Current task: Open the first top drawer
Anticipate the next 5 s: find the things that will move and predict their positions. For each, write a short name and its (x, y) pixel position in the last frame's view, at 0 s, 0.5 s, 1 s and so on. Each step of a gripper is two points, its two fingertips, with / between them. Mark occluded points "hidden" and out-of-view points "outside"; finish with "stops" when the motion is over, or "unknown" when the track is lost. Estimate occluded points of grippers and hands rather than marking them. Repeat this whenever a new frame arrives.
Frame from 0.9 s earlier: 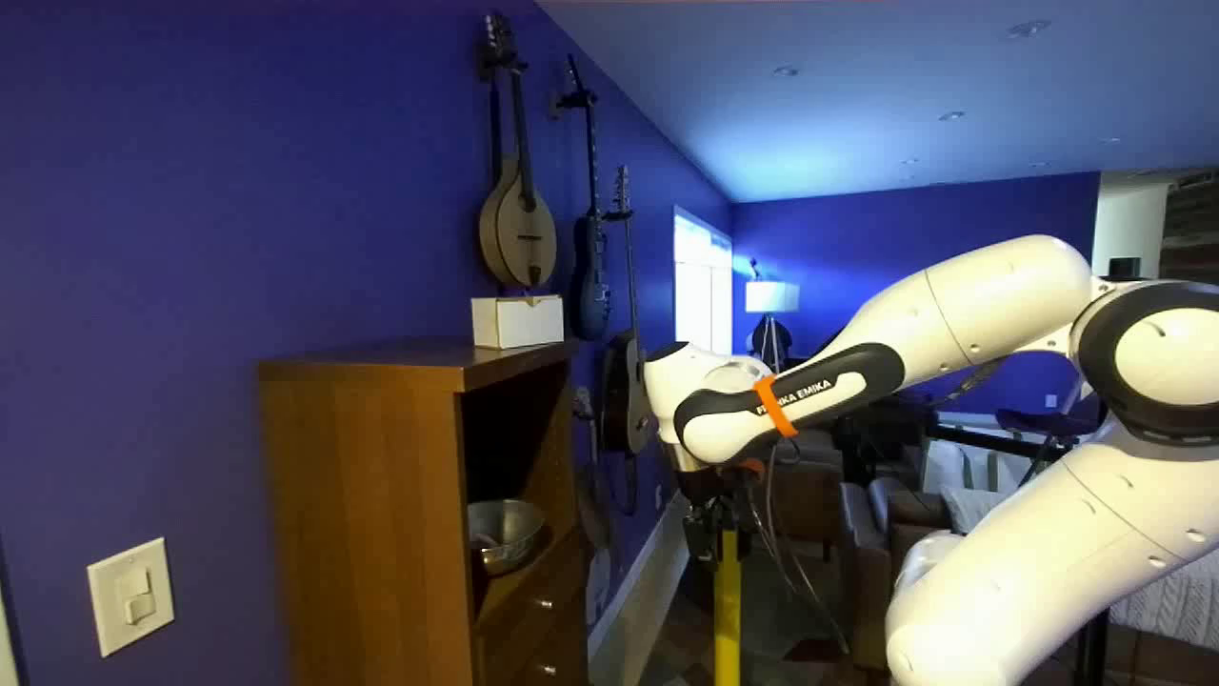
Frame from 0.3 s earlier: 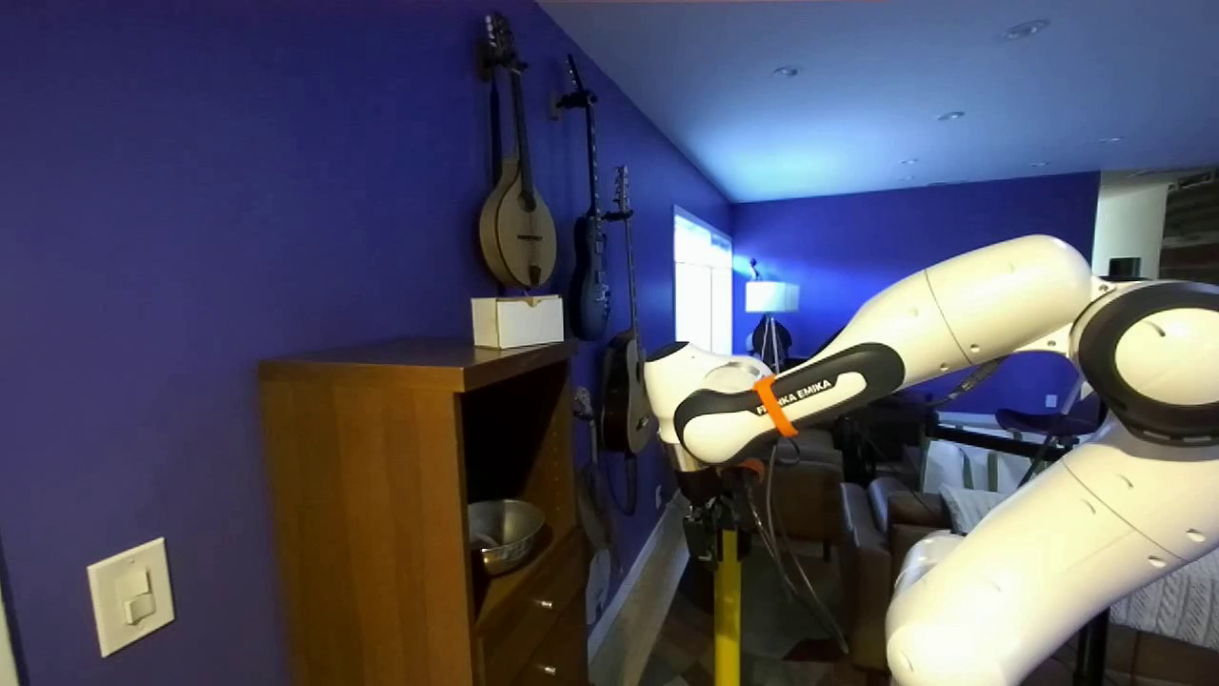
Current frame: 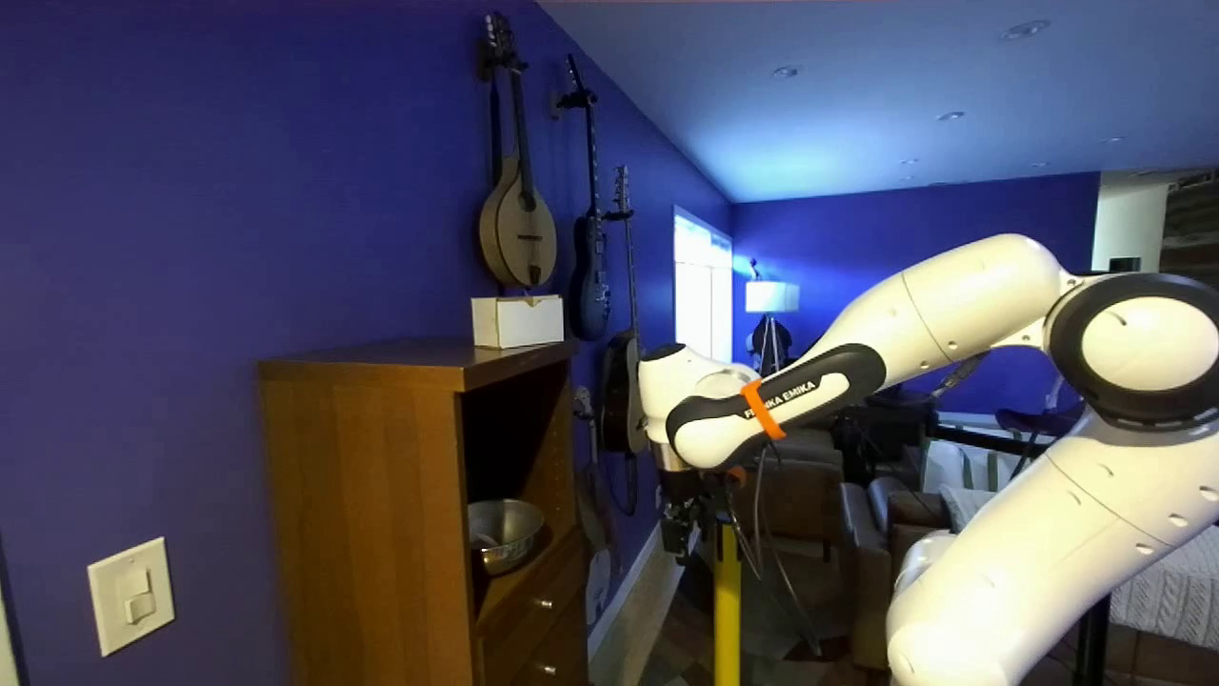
gripper: (706, 527)/(687, 561) (651, 542)/(620, 566) (628, 555)/(592, 577) (585, 581)/(547, 600) (565, 586)/(538, 609) (575, 602)/(563, 615) (569, 594)/(555, 610) (554, 598)/(548, 605) (553, 601)/(550, 605) (590, 601)/(586, 609) (623, 532)/(602, 548)

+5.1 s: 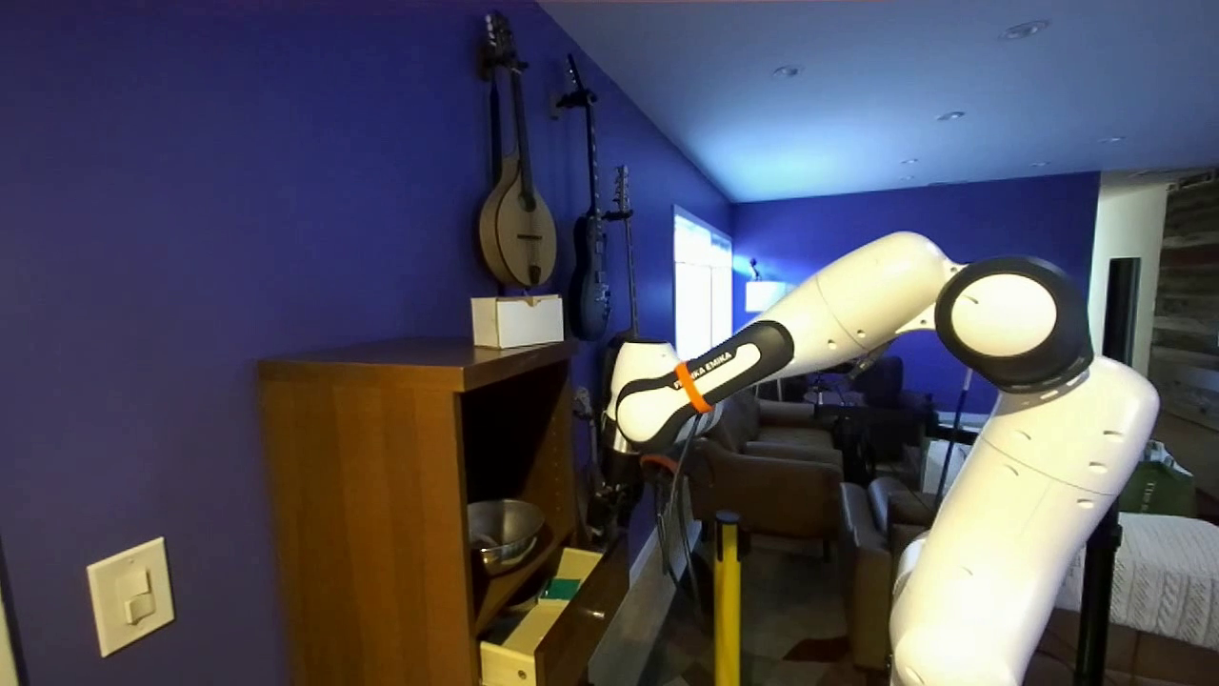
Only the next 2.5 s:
wooden drawer with metal knob: (552, 619) (552, 619) (556, 621) (570, 624) (583, 628) (587, 629)
gripper: (623, 526)/(600, 543) (589, 545)/(560, 566) (588, 582)/(560, 605) (625, 597)/(601, 621) (656, 590)/(635, 614) (655, 557)/(633, 578)

